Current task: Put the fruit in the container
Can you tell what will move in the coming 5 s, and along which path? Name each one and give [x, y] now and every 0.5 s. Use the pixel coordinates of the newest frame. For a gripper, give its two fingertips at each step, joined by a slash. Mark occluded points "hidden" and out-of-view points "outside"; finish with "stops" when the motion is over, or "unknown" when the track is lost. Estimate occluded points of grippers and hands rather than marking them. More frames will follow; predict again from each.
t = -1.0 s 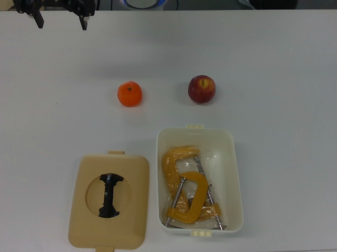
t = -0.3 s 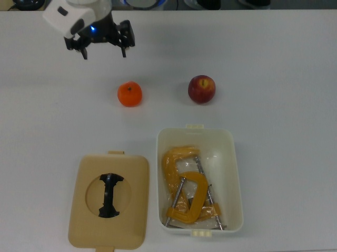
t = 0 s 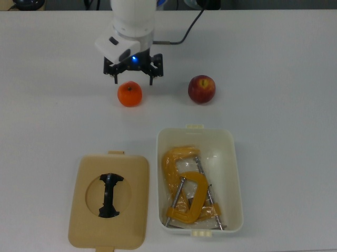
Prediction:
orange: [130, 94] [130, 94] [130, 94] [130, 94] [129, 98] [147, 99] [181, 146] [186, 163] stops
gripper: [117, 81]/[148, 81] [124, 92]/[153, 94] [120, 90]/[149, 94] [119, 91]/[142, 94] [118, 94]/[143, 98] [134, 94]/[163, 99] [171, 138]/[197, 149] [174, 130]/[206, 144] [182, 86]/[214, 92] [192, 85]/[220, 89] [191, 91]/[216, 94]

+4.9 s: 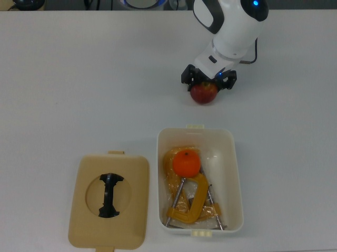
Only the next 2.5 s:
red apple: [204, 90] [210, 99] [195, 106] [180, 146] [175, 148] [175, 148]
gripper: [191, 90]/[215, 93] [195, 99]/[222, 104] [179, 106]/[211, 115] [171, 133]/[203, 150] [168, 126]/[202, 141] [138, 62]/[175, 66]

